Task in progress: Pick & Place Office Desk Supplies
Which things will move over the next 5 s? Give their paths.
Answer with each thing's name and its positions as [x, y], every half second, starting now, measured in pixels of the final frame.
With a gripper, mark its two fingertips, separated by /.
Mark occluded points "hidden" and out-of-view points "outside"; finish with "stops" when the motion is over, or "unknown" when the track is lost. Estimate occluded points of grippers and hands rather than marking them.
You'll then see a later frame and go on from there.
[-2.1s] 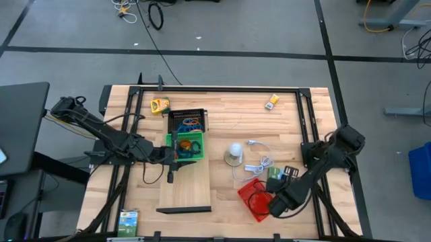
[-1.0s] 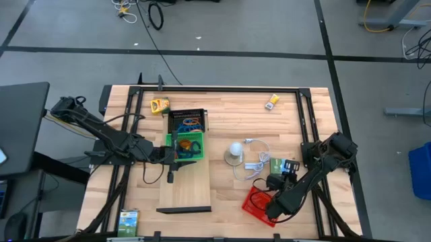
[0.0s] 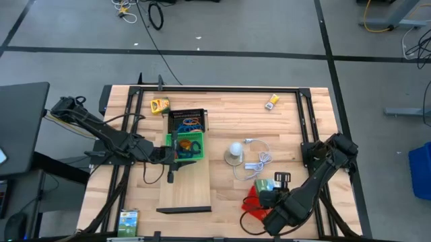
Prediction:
green and blue packet: [269, 188] [269, 201] [271, 206] [274, 211] [276, 215] [276, 214] [275, 213] [274, 211] [271, 208] [271, 209] hidden
robot's right gripper: [277, 193]/[277, 193] [277, 206]/[277, 206] [281, 211]/[281, 211] [283, 215]/[283, 215] [282, 218]/[282, 218] [272, 216]/[272, 216] [271, 212]/[271, 212] [279, 212]/[279, 212] [277, 210]/[278, 208] [273, 208]/[277, 201] [262, 192]/[264, 184]

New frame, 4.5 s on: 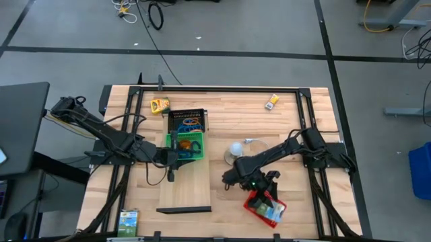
red plastic basket: [265, 208] [265, 208] [265, 207] [265, 207] [262, 198] stops
green and blue packet: [271, 209] hidden hidden hidden hidden [263, 198] stops
robot's left gripper: [195, 153]/[195, 160] [195, 153]/[195, 160] [195, 153]/[195, 160] [195, 153]/[195, 160] [192, 156]/[192, 163] [171, 144]/[171, 152] [163, 128]/[165, 135] [162, 124]/[165, 129] [162, 121]/[164, 128] [147, 107]/[150, 111] [154, 117]/[158, 121]
robot's right gripper: [273, 208]/[277, 201] [262, 192]/[264, 184] [270, 197]/[268, 190] [270, 199]/[266, 192] [253, 174]/[253, 168] [240, 176]/[241, 170] [242, 168]/[246, 159] [247, 170]/[250, 161] [258, 170]/[256, 159] [270, 163]/[268, 153] [270, 161]/[268, 152]

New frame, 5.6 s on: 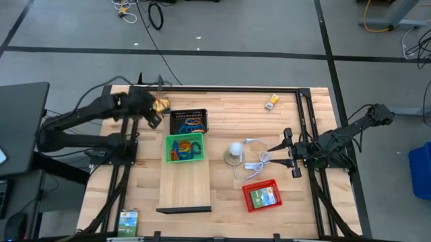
robot's left gripper: [153, 107]/[156, 111] [150, 99]/[153, 102] [156, 99]/[160, 101] [159, 97]/[163, 101] [160, 101]/[163, 104] [159, 102]/[159, 102] [158, 97]/[158, 97] [161, 99]/[162, 100] [156, 99]/[161, 103] [159, 104]/[163, 108] [157, 105]/[157, 105]

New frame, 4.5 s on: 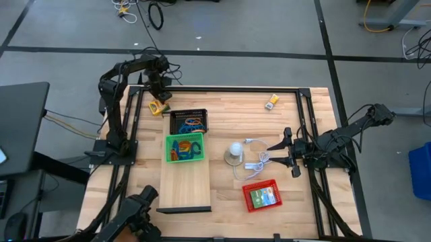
robot's left gripper: [159, 104]/[163, 108] [157, 105]/[157, 105] [154, 101]/[154, 101] [154, 100]/[154, 100] [152, 99]/[152, 99] [151, 103]/[153, 105] [157, 95]/[162, 99] [153, 99]/[159, 102] [155, 90]/[161, 94] [158, 89]/[163, 92] [155, 93]/[161, 96]

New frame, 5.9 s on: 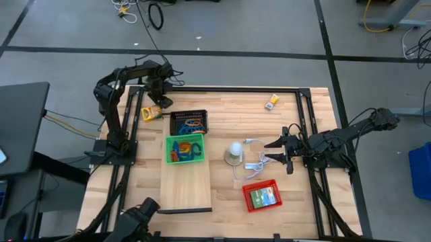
yellow box with hang tab: [152, 113] [150, 113] [150, 114] [150, 114] [150, 114] [150, 114] [150, 114] [150, 114] [153, 113] [161, 111] [165, 108]
robot's left gripper: [157, 105]/[161, 109] [153, 100]/[158, 105] [149, 103]/[153, 108] [150, 104]/[151, 106] [150, 106]/[157, 112] [152, 102]/[159, 106] [145, 110]/[145, 111] [148, 115]/[148, 115] [152, 113]/[152, 113] [167, 112]/[167, 112] [162, 104]/[163, 105]

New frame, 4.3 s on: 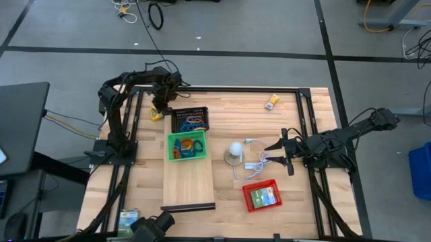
yellow box with hang tab: [159, 112] [163, 109] [167, 107] [172, 105] stops
robot's left gripper: [161, 114]/[161, 114] [169, 105]/[169, 105] [159, 102]/[162, 107] [155, 102]/[159, 111] [167, 73]/[173, 81] [156, 90]/[154, 103] [163, 131]/[159, 142] [172, 130]/[169, 142] [177, 129]/[173, 142] [169, 104]/[174, 114] [155, 96]/[163, 101]
robot's right gripper: [265, 158]/[264, 150] [265, 158]/[264, 149] [265, 157]/[264, 149] [265, 155]/[264, 146] [265, 155]/[264, 146] [264, 154]/[264, 145] [254, 149]/[255, 140] [259, 135]/[262, 128] [264, 121]/[268, 114] [256, 122]/[259, 116] [256, 123]/[259, 116]

